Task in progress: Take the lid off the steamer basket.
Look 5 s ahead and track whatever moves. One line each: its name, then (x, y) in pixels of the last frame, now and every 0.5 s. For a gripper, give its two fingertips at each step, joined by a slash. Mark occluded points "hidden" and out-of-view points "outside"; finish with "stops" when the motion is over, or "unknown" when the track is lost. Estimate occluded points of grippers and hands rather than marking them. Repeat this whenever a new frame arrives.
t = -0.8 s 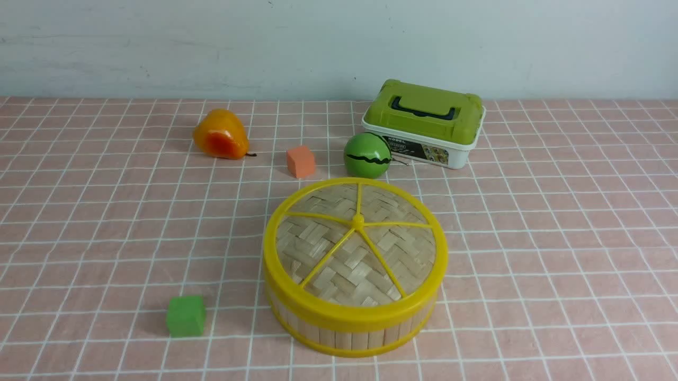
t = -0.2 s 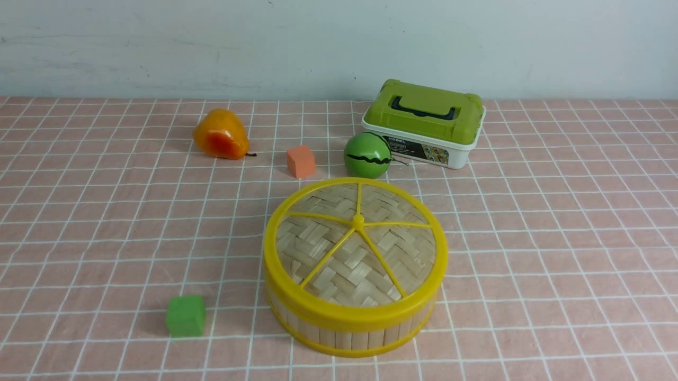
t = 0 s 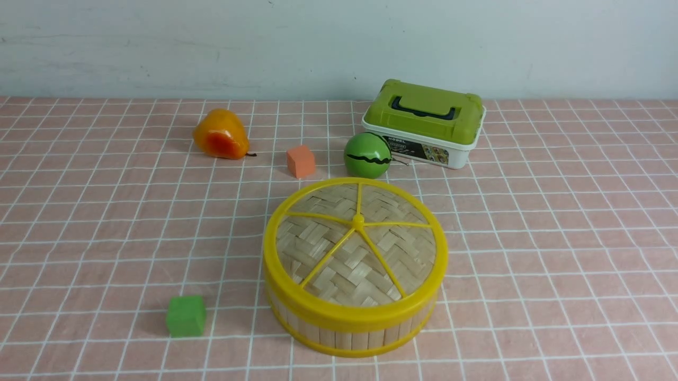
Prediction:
yellow-rimmed woven steamer lid: (356, 248) (356, 248) (356, 248) (356, 248) (356, 248) (356, 248) (356, 248) (368, 237) (426, 181) (485, 125) (538, 213)
robot's right gripper: outside outside outside outside (664, 285)/(664, 285) (493, 204)/(494, 202) (365, 200)/(389, 183) (343, 225)/(368, 210) (354, 222)/(361, 218) (466, 97)/(473, 92) (607, 206)/(616, 205)

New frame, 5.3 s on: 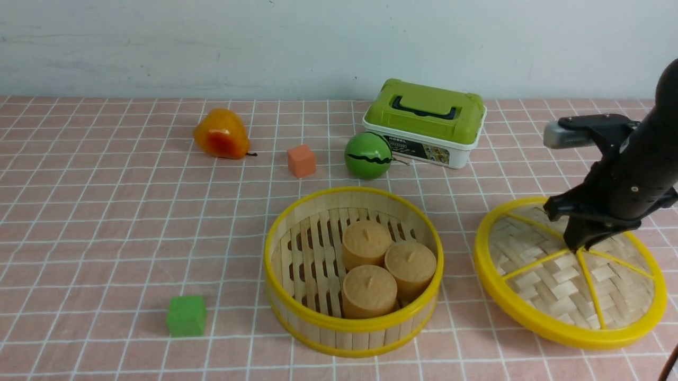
yellow-rimmed woven steamer lid: (570, 271) (553, 283) stops
robot's right gripper: (571, 240)/(579, 239) (550, 249)/(573, 246) (641, 126)/(662, 122) outside outside outside outside outside outside stops

